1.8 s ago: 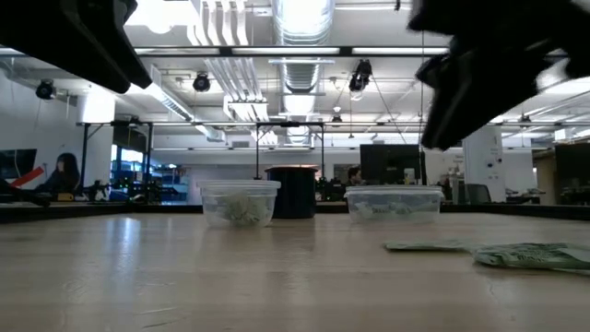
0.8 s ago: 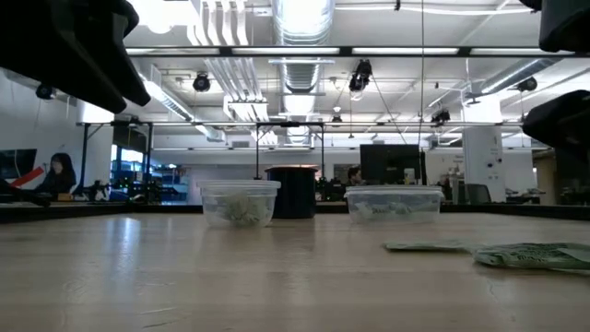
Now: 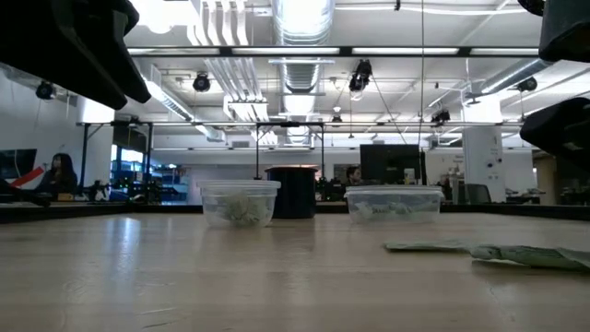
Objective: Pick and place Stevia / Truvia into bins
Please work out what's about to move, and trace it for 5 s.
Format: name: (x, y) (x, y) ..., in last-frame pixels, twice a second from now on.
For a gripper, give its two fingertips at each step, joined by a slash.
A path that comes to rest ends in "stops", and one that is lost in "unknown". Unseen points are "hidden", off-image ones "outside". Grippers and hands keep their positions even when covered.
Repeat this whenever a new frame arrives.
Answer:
green sweetener packet: (586, 257) (588, 240) (538, 166) (432, 146) (396, 157) (384, 170) (384, 205) stops
green sweetener packet: (531, 256) (531, 256) (531, 255) (531, 255) (531, 255) (531, 255) (531, 255) (531, 255) (531, 255) (528, 255) (516, 231)
robot's right gripper: outside outside (564, 180)/(564, 180) (422, 143)/(422, 143) (390, 164)/(390, 164) (385, 172)/(385, 172) (385, 164)/(385, 159) (448, 111)/(435, 114) (548, 196)/(503, 194) (568, 263)/(508, 245) (558, 264)/(518, 251)

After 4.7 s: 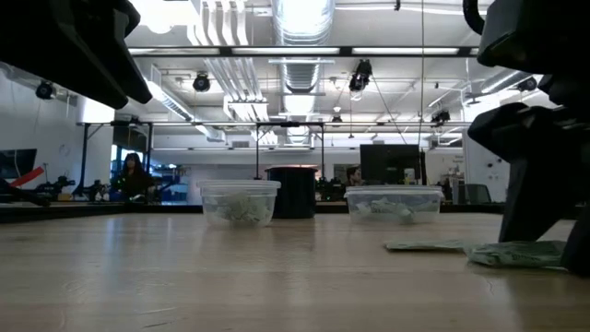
green sweetener packet: (526, 255) (509, 216) (491, 177) (426, 136) (392, 157) (391, 197) (392, 206) stops
white and green sweetener packet: hidden hidden hidden hidden hidden hidden hidden hidden hidden (13, 244) (40, 242)
robot's left gripper: (147, 99)/(128, 104) (138, 104)/(116, 109) (62, 107)/(15, 105) outside outside outside outside outside outside (64, 227)/outside (141, 215)/(103, 236)
robot's right gripper: (566, 269)/(509, 251) (546, 260)/(526, 253) (511, 205)/(511, 205) (429, 128)/(429, 128) (393, 158)/(393, 158) (391, 173)/(392, 171) (384, 170)/(385, 163) (369, 120)/(368, 116) (382, 84)/(377, 84) (396, 55)/(388, 57) (461, 143)/(438, 145)

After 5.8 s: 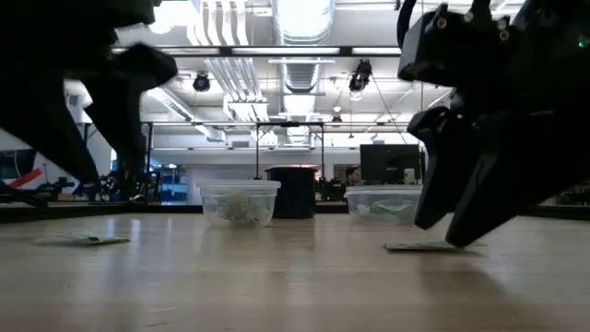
green sweetener packet: (432, 246) (429, 245) (426, 243) (422, 242) (420, 241) (420, 241) (420, 241) (420, 240) (424, 238) (435, 234) (439, 231)
robot's left gripper: (137, 173)/(100, 185) (65, 123)/(23, 128) (54, 129)/(10, 137) (60, 127)/(18, 135) (61, 147)/(21, 158) (54, 147)/(11, 157) stops
robot's right gripper: (452, 236)/(423, 222) (459, 256)/(435, 243) (453, 255)/(448, 252) (446, 227)/(446, 227) (443, 219)/(441, 217) (405, 217)/(385, 211) (414, 228)/(388, 222) (418, 246)/(393, 241) (415, 247)/(398, 243) (426, 253)/(413, 248) (421, 250)/(416, 248)

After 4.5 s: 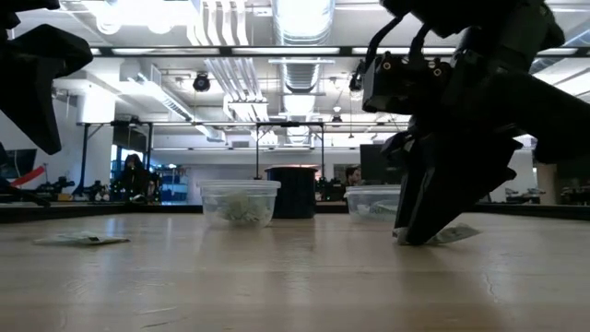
green sweetener packet: (435, 234) (439, 231) (436, 217) (402, 163) (387, 161) (383, 197) (382, 200) stops
robot's left gripper: (54, 147)/(10, 156) (54, 147)/(10, 156) (54, 147)/(10, 156) (54, 146)/(10, 156) (56, 146)/(12, 156) (56, 146)/(12, 156) (57, 148)/(14, 158) (111, 177)/(76, 183) (115, 213)/(78, 221) (119, 232)/(84, 241) (109, 252)/(73, 260)
robot's right gripper: (426, 253)/(413, 248) (421, 250)/(416, 248) (420, 239)/(418, 238) (389, 173)/(388, 172) (371, 162)/(371, 160) (375, 178)/(376, 175) (374, 169)/(375, 163) (384, 87)/(378, 88) (405, 39)/(396, 42) (402, 30)/(393, 34) (402, 30)/(394, 33)

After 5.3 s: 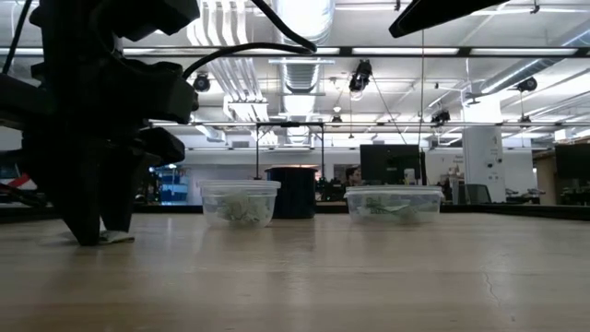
white and green sweetener packet: (94, 237) (91, 234) (91, 223) (166, 165) (228, 150) (242, 173) (239, 195) (239, 202) stops
robot's left gripper: (104, 252)/(81, 258) (105, 240)/(95, 242) (102, 226)/(101, 226) (173, 158)/(173, 158) (249, 137)/(249, 139) (246, 166)/(246, 167) (250, 160)/(247, 166) (259, 83)/(258, 87) (227, 10)/(227, 7) (183, 33)/(180, 27) (166, 48)/(161, 43)
robot's right gripper: (401, 30)/(394, 33) (401, 31)/(394, 33) (401, 31)/(395, 34) (401, 32)/(395, 34) (402, 34)/(396, 36) (402, 35)/(397, 37) (397, 27)/(393, 29) outside outside (431, 12)/(429, 15) (456, 42)/(453, 46)

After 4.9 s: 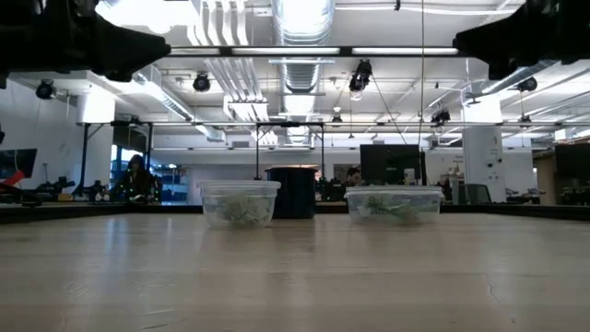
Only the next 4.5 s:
robot's left gripper: (169, 46)/(165, 41) (156, 52)/(151, 47) (152, 57)/(147, 52) (152, 84)/(146, 81) (151, 91)/(144, 89) (152, 100)/(144, 99) (152, 107)/(145, 107) stops
robot's right gripper: (453, 37)/(450, 41) (468, 28)/(465, 32) (457, 59)/(455, 62) (456, 79)/(453, 82) (456, 91)/(453, 93) (457, 97)/(454, 98) stops

